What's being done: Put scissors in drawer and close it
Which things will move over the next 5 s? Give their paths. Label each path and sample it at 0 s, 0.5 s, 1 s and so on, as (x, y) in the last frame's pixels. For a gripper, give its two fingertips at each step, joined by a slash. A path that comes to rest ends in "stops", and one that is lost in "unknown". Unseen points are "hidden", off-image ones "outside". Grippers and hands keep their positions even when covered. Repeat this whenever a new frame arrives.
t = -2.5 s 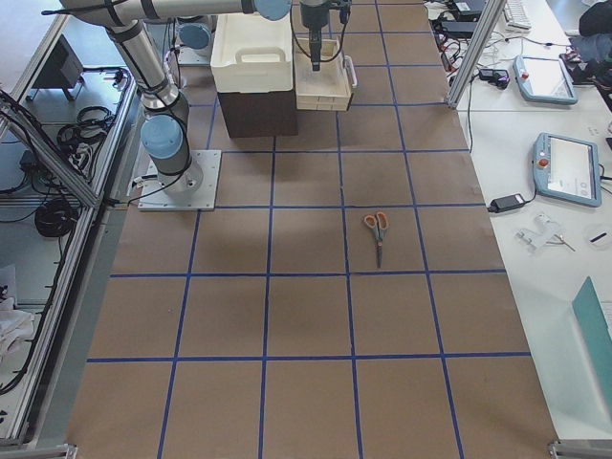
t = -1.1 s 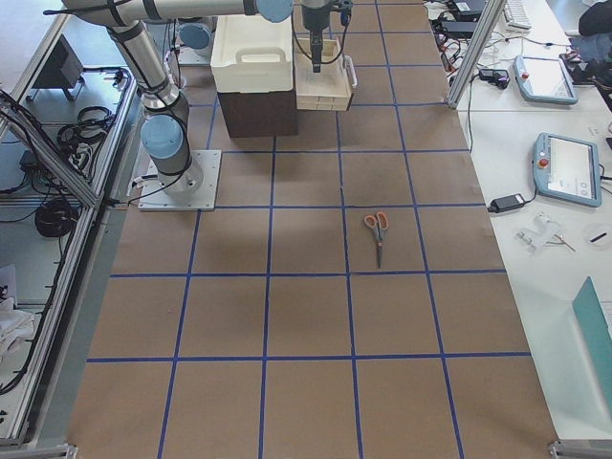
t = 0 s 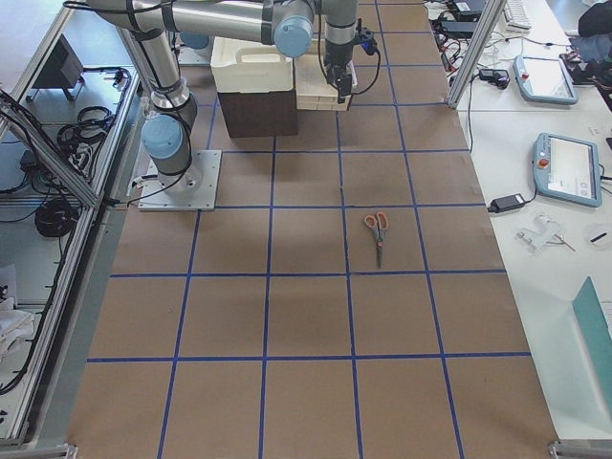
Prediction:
orange-handled scissors: (378, 235) (378, 235) (378, 235) (378, 235) (378, 235) (378, 235) (378, 235) (381, 229) (385, 222) (385, 203) (372, 141)
robot's right gripper: (331, 83)/(340, 101) (342, 121)/(361, 138) (352, 160)/(378, 171) (363, 190)/(392, 195) (366, 212)/(394, 215) (368, 227)/(396, 229) (366, 235)/(392, 236) (370, 239)/(390, 241) (376, 239)/(385, 240) (384, 209)/(393, 209) (371, 145)/(380, 145)

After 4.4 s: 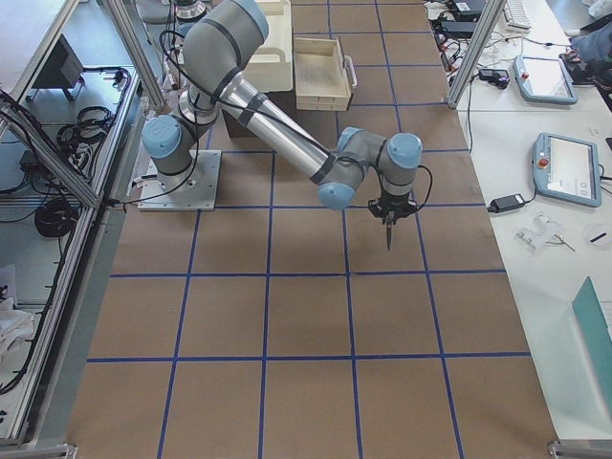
orange-handled scissors: (388, 217) (375, 155) (362, 97) (346, 85) (330, 72) (323, 69) (320, 73) stops
robot's left gripper: outside outside outside outside outside outside outside outside outside outside (358, 7)/(364, 18)
robot's right gripper: (384, 222)/(393, 222) (375, 160)/(384, 160) (358, 104)/(366, 103) (336, 75)/(343, 74) (325, 69)/(332, 68) (319, 74)/(326, 74) (315, 76)/(324, 77) (321, 59)/(343, 65) (334, 54)/(350, 67) (342, 66)/(350, 84) (347, 73)/(352, 92)

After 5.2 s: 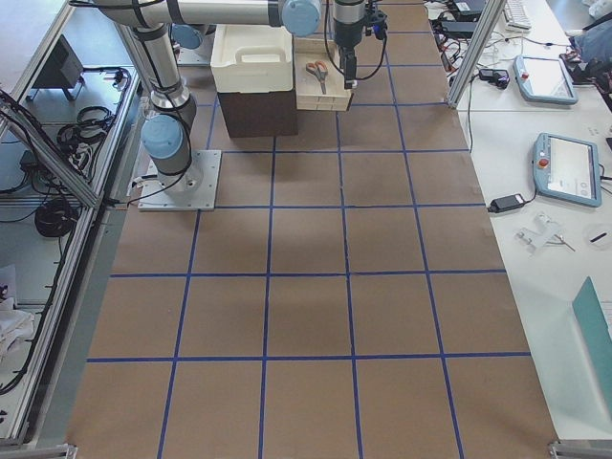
robot's left gripper: (362, 24)/(368, 36) (364, 54)/(370, 67) (367, 65)/(373, 79) (364, 72)/(370, 86) (359, 72)/(365, 86) (355, 71)/(360, 85) (353, 70)/(358, 85) (350, 69)/(355, 83) (351, 66)/(356, 80) (358, 63)/(364, 77) (357, 66)/(362, 80)
robot's right gripper: (344, 70)/(348, 88) (334, 69)/(337, 87) stops

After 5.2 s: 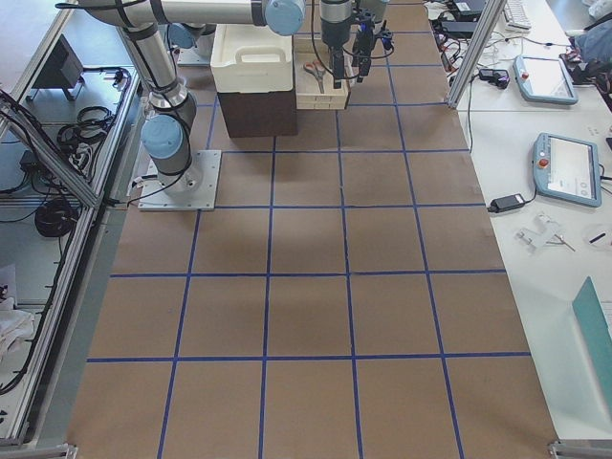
wooden drawer with white handle: (321, 73) (320, 73) (319, 72) (318, 71) (316, 71) (316, 71) (316, 72) (310, 73) stops
robot's left gripper: (354, 66)/(359, 80) (350, 66)/(355, 80) (348, 65)/(353, 79) (346, 61)/(351, 76) (347, 61)/(352, 76) (351, 59)/(356, 73) (350, 59)/(355, 73) (344, 61)/(348, 75) (342, 59)/(346, 74) (338, 58)/(342, 74) (334, 57)/(337, 73)

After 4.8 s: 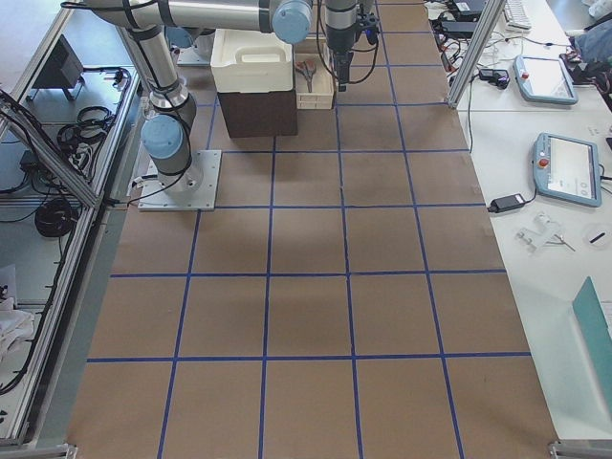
wooden drawer with white handle: (308, 73) (306, 72) (304, 72) (302, 72) (300, 72) (297, 72) (293, 72) (288, 72) (284, 72) (278, 72) (275, 72)
robot's left gripper: (335, 57)/(339, 73) (332, 56)/(335, 72) (329, 56)/(332, 71) (326, 53)/(329, 69) (323, 53)/(326, 69) (320, 53)/(323, 69) (316, 53)/(319, 69) (311, 52)/(314, 69) (307, 53)/(310, 70) (300, 53)/(304, 70) (298, 54)/(303, 72)

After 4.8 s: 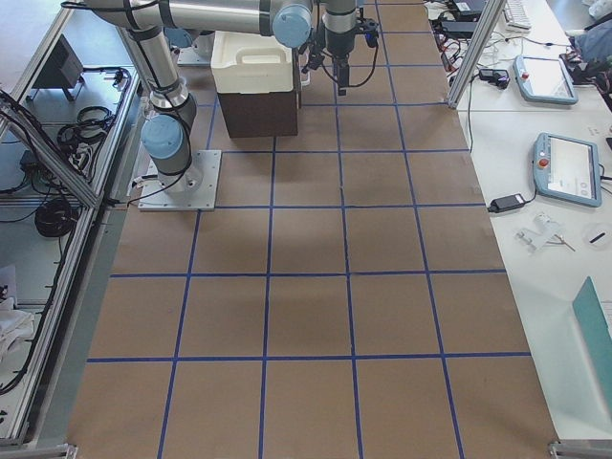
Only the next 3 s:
robot's left gripper: (299, 53)/(303, 71) (296, 55)/(301, 72) (296, 53)/(301, 70) (304, 43)/(309, 59) (326, 9)/(331, 22) outside outside

